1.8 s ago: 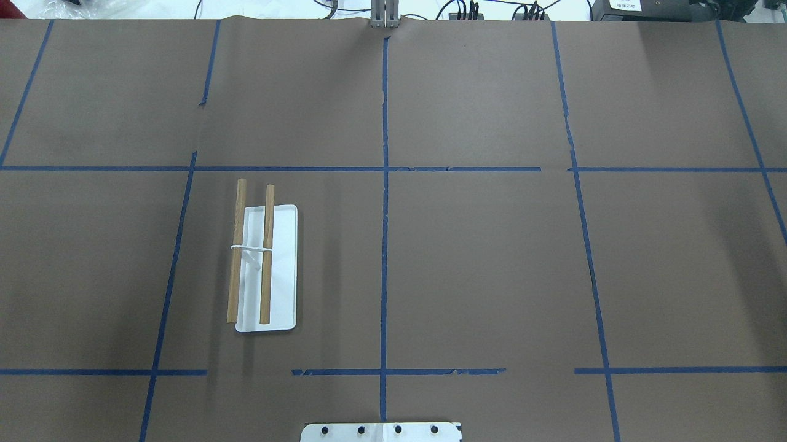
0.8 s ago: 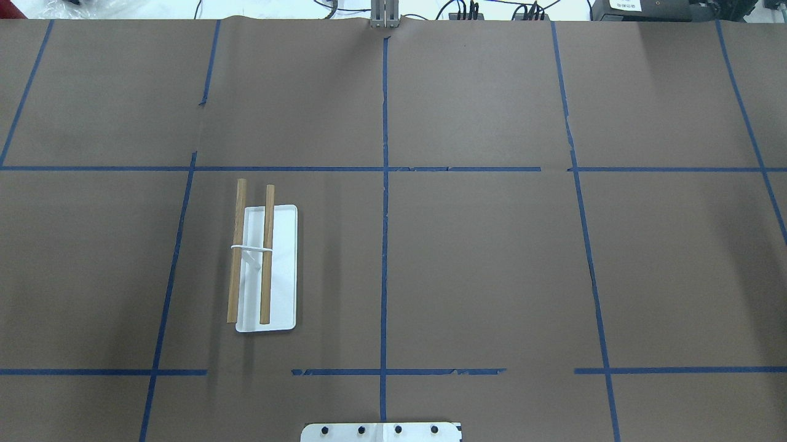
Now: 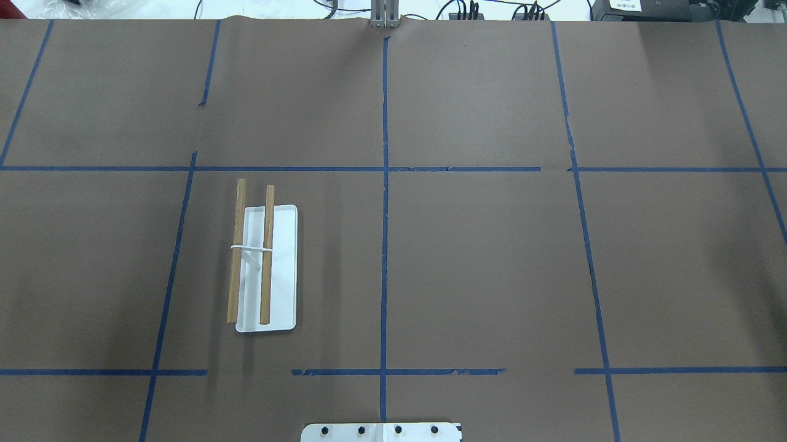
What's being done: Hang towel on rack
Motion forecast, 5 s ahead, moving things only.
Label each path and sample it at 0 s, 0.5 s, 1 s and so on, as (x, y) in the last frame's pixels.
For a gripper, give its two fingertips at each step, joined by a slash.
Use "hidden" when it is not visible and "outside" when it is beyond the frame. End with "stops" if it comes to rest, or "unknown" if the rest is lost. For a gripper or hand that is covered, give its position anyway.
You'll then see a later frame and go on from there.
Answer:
purple towel: hidden hidden hidden hidden hidden hidden (714, 172) (632, 148) (540, 161) (474, 174) (457, 188)
robot's left gripper: outside outside outside outside outside outside outside (0, 121)/(41, 109) (163, 147)/(202, 113) (292, 179)/(331, 138) (348, 166)/(380, 117)
robot's right gripper: outside outside outside outside outside outside outside (658, 101)/(659, 101) (553, 108)/(554, 108) (503, 129)/(504, 130) (474, 148)/(475, 148)

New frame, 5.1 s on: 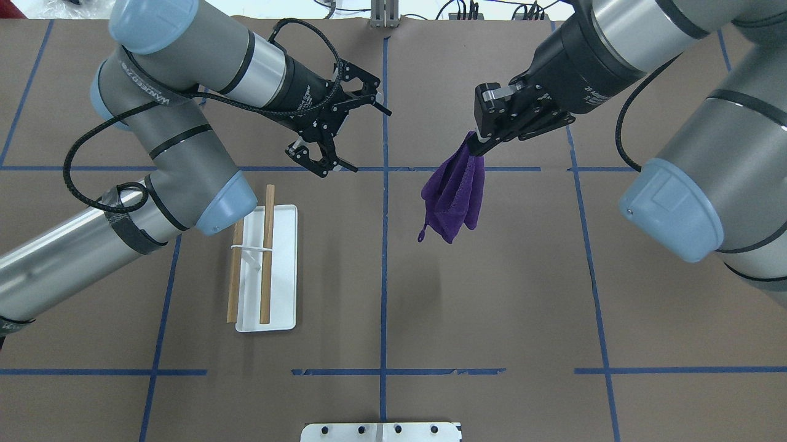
purple towel: (454, 192) (445, 188) (436, 183) (436, 179) (435, 178) (435, 178) (413, 186) (364, 205) (300, 219) (256, 224) (247, 223)
robot's left gripper: (356, 167)/(387, 116) (385, 173)/(410, 118) (403, 181)/(424, 125) (411, 189)/(430, 141) (421, 182)/(430, 159) (422, 174)/(423, 170) (408, 171)/(410, 168) (363, 180)/(365, 177) (285, 204)/(286, 201) (227, 209)/(228, 207) (213, 214)/(215, 211)
robot's right gripper: (471, 149)/(472, 149) (462, 144)/(463, 144) (456, 139)/(457, 139) (451, 134)/(452, 134) (451, 132)/(452, 132) (454, 132)/(455, 132) (463, 131)/(482, 133) (494, 105)/(549, 116) (526, 108)/(577, 118) stops

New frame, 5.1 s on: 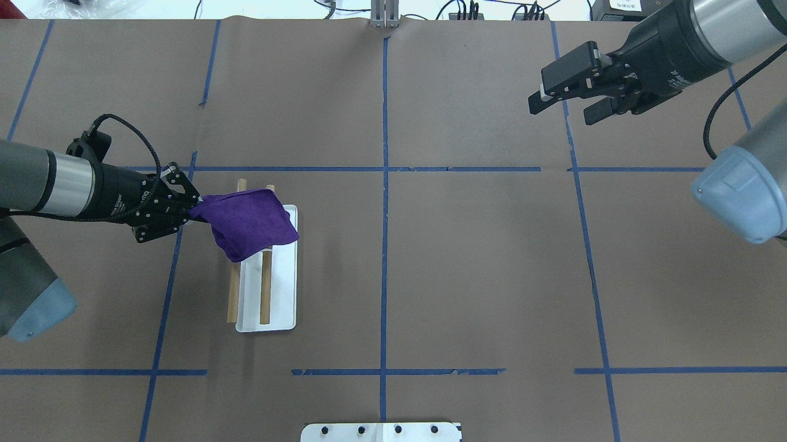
robot's left gripper: (212, 215)/(214, 212) (198, 224)/(213, 200) (135, 185)/(159, 142) (43, 158)/(74, 129) outside outside outside outside outside outside outside
robot's right gripper: (532, 108)/(582, 118) (533, 106)/(584, 116) (552, 102)/(602, 114) (661, 110)/(710, 121) (784, 141)/outside outside outside outside outside outside outside

